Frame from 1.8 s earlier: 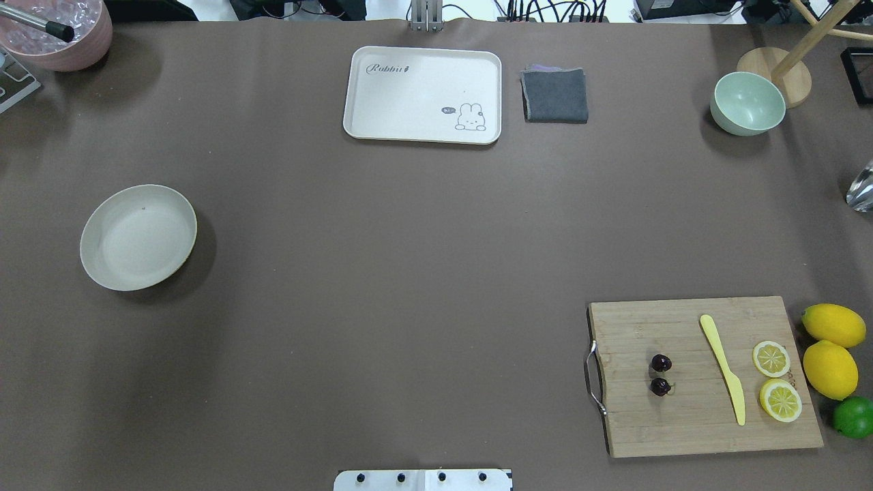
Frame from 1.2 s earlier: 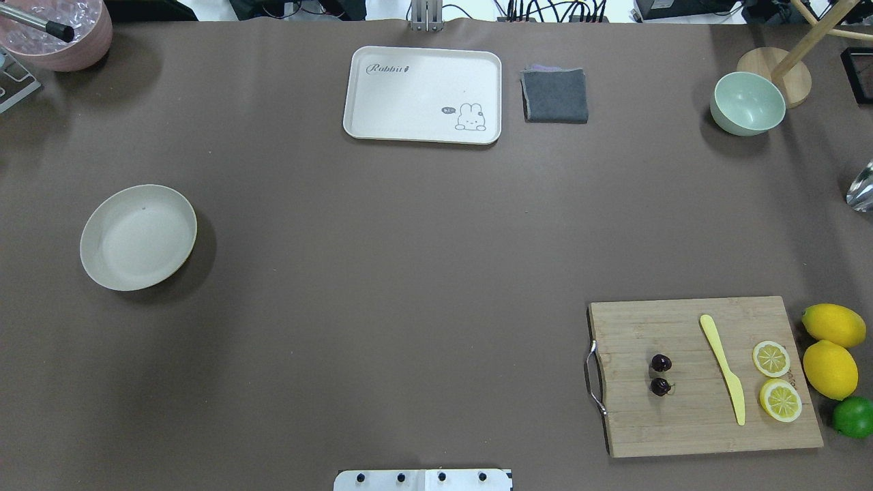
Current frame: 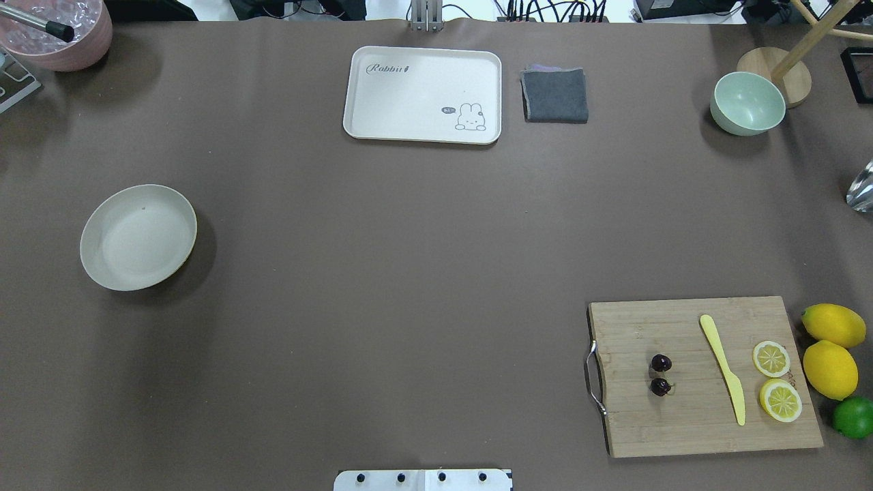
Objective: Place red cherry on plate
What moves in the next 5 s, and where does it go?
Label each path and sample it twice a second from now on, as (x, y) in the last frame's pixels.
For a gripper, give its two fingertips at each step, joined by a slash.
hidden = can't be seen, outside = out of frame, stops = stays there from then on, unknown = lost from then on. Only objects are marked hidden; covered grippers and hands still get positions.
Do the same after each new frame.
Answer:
round cream plate: (138, 237) (138, 237) (138, 237) (138, 239) (148, 237) (217, 195) (317, 204) (400, 238) (423, 264) stops
robot's left gripper: outside outside/(1, 173) (49, 214)/(89, 221) (78, 228)/(102, 233) (95, 228)/(97, 229) (162, 197)/(164, 196) (265, 206)/(267, 206) (345, 244)/(347, 244) (359, 267)/(366, 265) (331, 259)/(372, 252) (236, 226)/(282, 219)
robot's right gripper: outside (840, 184)/outside (742, 214)/(795, 216) (731, 216)/(783, 218) (731, 216)/(783, 218) (731, 216)/(783, 217) (731, 216)/(783, 217) (731, 215)/(783, 218) (728, 215)/(780, 218) (682, 221)/(734, 230) (655, 290)/(710, 300)

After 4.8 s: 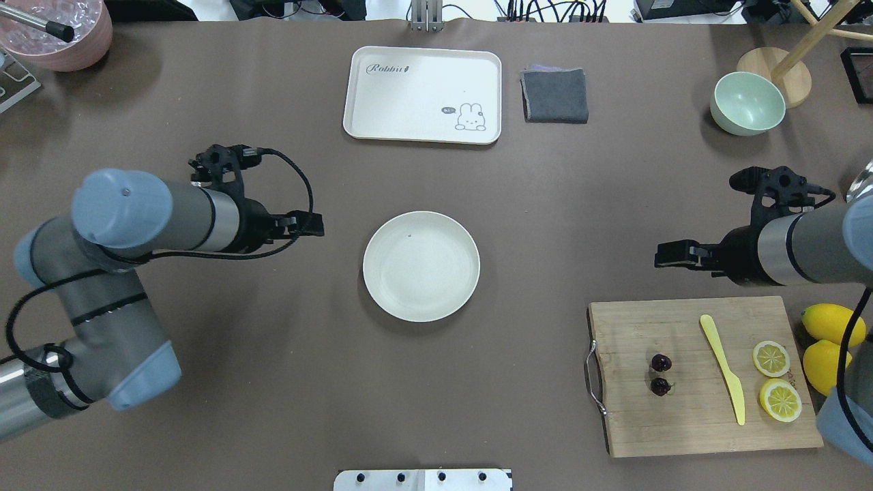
pair of dark red cherries: (662, 375) (662, 375) (662, 375) (662, 375) (663, 375) (662, 376) (635, 355) (550, 305) hidden hidden hidden
robot's left gripper: (269, 237)/(315, 230) (190, 211)/(237, 204) (185, 207)/(232, 200) (186, 205)/(233, 198) (184, 204)/(232, 197) (184, 204)/(232, 197) (184, 204)/(232, 197) (184, 204)/(231, 197) (184, 205)/(231, 198) (184, 205)/(232, 198) (175, 203)/(223, 197)
robot's right gripper: (658, 264)/(711, 273) (641, 340)/(696, 351) (652, 365)/(683, 369) (663, 379)/(677, 381) (670, 385)/(683, 386) (672, 386)/(676, 387) (658, 370)/(660, 370) (560, 314)/(562, 314) (463, 280)/(465, 281) (430, 268)/(433, 269) (421, 258)/(461, 271)

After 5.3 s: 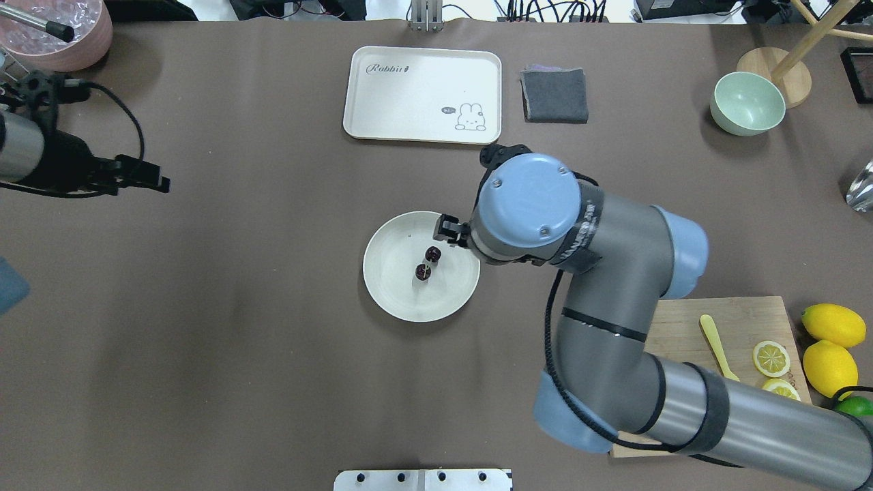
robot's left gripper: (114, 188)/(162, 187) outside outside outside stops
robot's right gripper: (459, 240)/(514, 254) (609, 190)/(670, 193) (803, 168)/(867, 158) outside outside outside outside outside outside stops

